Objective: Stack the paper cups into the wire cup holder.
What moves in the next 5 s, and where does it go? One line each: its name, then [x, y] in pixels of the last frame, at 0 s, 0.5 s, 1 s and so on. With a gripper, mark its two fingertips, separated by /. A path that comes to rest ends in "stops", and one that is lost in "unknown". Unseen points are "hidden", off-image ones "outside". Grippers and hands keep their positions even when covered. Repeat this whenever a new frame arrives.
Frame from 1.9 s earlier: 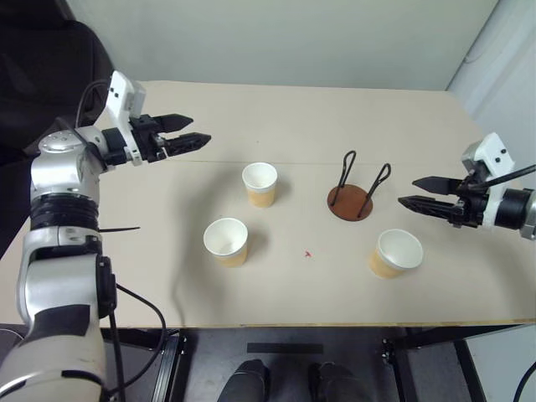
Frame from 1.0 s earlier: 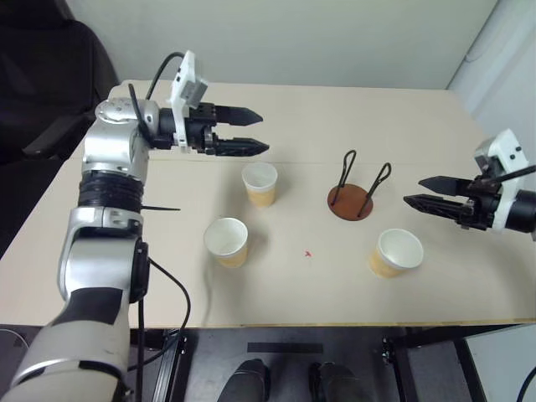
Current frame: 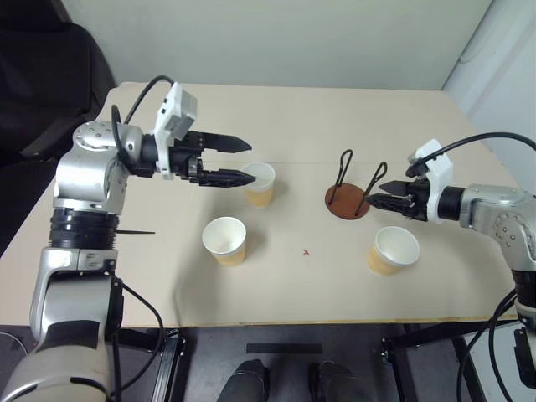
wire cup holder with brown base: [355, 190] [353, 189] [348, 186] [344, 188] [333, 203] [315, 217] [308, 227] [307, 234] stops
left gripper: [252, 148]/[256, 178] [252, 142]/[257, 173] [252, 142]/[257, 172] [251, 142]/[256, 172] [252, 146]/[257, 177] [256, 157]/[258, 190] [257, 161]/[259, 193] [257, 161]/[259, 193] [256, 160]/[258, 192] [248, 145]/[252, 178] [241, 145]/[242, 180]
right gripper: [378, 186]/[365, 199] [374, 178]/[362, 186] [369, 177]/[364, 182] [365, 179]/[361, 183] [352, 187]/[349, 191] [334, 201]/[330, 205] [328, 214]/[324, 218] [331, 224]/[322, 235] [344, 221]/[331, 237] [347, 176]/[334, 197] [341, 153]/[329, 178]

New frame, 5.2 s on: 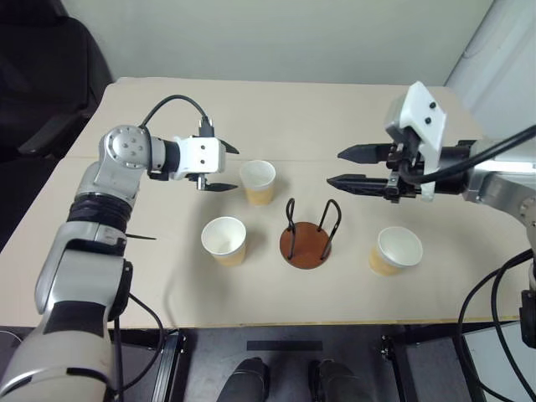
tan and white paper cup: [260, 184] [260, 184] [257, 179] [254, 174] [257, 166] [271, 151] [290, 157] [308, 165] [312, 179] [305, 195] [312, 219]
left gripper: [240, 152]/[239, 187] [255, 156]/[252, 189] [253, 172]/[251, 190] [250, 184]/[251, 189] [250, 171]/[252, 176] [259, 151]/[262, 159] [274, 154]/[278, 164] [292, 161]/[295, 172] [297, 175]/[299, 186] [294, 188]/[294, 199] [315, 178]/[306, 198]
right gripper: [338, 156]/[327, 181] [339, 166]/[329, 191] [343, 166]/[332, 191] [347, 167]/[336, 191] [356, 175]/[346, 198] [361, 184]/[352, 209] [362, 186]/[354, 212] [363, 185]/[355, 212] [364, 182]/[355, 208] [365, 180]/[357, 206] [365, 176]/[356, 202]

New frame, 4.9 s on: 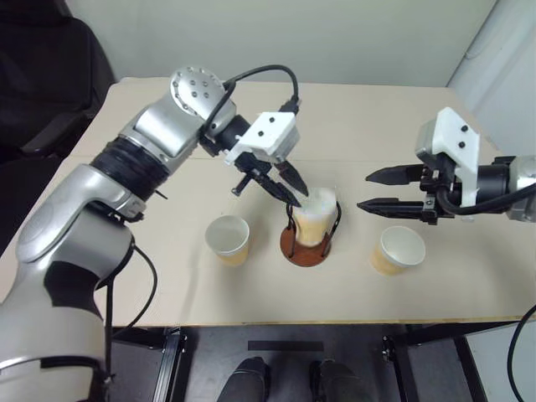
tan and white paper cup: [312, 217] [311, 228] stops
tan and white paper cup: [395, 253] [395, 253] [400, 252] [400, 252] [399, 251] [386, 228] [369, 189] [352, 162] [338, 178] [325, 194] [316, 205]
left gripper: [308, 195]/[301, 207] [340, 111]/[326, 162] [281, 112]/[279, 159] [275, 127]/[271, 172] [275, 132]/[269, 178] [274, 135]/[269, 180] [274, 138]/[269, 182] [274, 140]/[270, 183] [262, 145]/[257, 188] [250, 150]/[244, 193] [241, 152]/[235, 196]
right gripper: [365, 178]/[357, 204] [365, 168]/[354, 193] [360, 191]/[351, 215] [393, 236]/[388, 261] [397, 249]/[393, 273] [384, 230]/[379, 252] [371, 195]/[363, 214] [357, 171]/[347, 187] [343, 186]/[335, 201] [328, 201]/[323, 216] [320, 210]/[315, 224]

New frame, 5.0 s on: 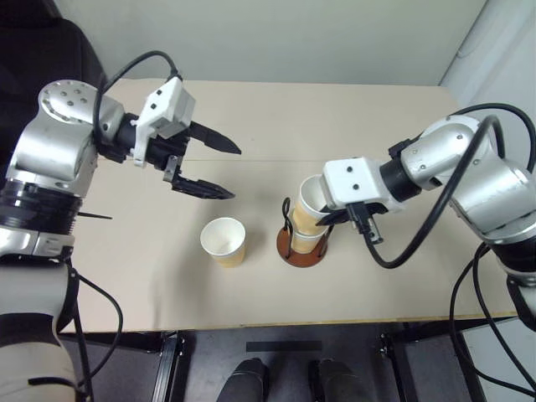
tan and white paper cup: [316, 205] [307, 223] [307, 223] [307, 223] [307, 223] [307, 223] [307, 223] [307, 223] [312, 223] stops
tan and white paper cup: [225, 242] [225, 242] [225, 242] [225, 242] [223, 242] [219, 242] [226, 211] [251, 175] [284, 170] [306, 174] [309, 187]
left gripper: [241, 152]/[235, 196] [245, 160]/[237, 203] [232, 174]/[224, 214] [235, 188]/[227, 226] [233, 205]/[230, 230] [229, 224]/[234, 232] [236, 191]/[242, 200] [262, 153]/[269, 164] [296, 146]/[302, 159] [319, 149]/[325, 164] [323, 164]/[328, 177]
right gripper: [320, 210]/[315, 224] [293, 188]/[296, 208] [311, 145]/[307, 166] [327, 168]/[324, 188] [334, 170]/[330, 190] [339, 174]/[335, 193] [362, 195]/[358, 213] [361, 203]/[358, 220] [379, 212]/[376, 229] [391, 214]/[388, 232] [400, 197]/[396, 216]

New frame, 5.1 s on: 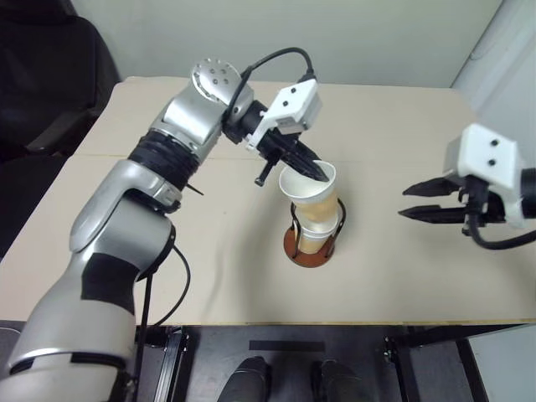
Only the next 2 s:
tan and white paper cup: [310, 190] [311, 198] [311, 205] [313, 212] [314, 216]
left gripper: [324, 167]/[329, 180] [325, 173]/[329, 188] [312, 151]/[316, 168] [296, 121]/[300, 139] [250, 103]/[256, 118]
right gripper: [402, 193]/[398, 213] [417, 165]/[411, 187] [414, 164]/[408, 185] [410, 164]/[403, 182] [409, 162]/[400, 178]

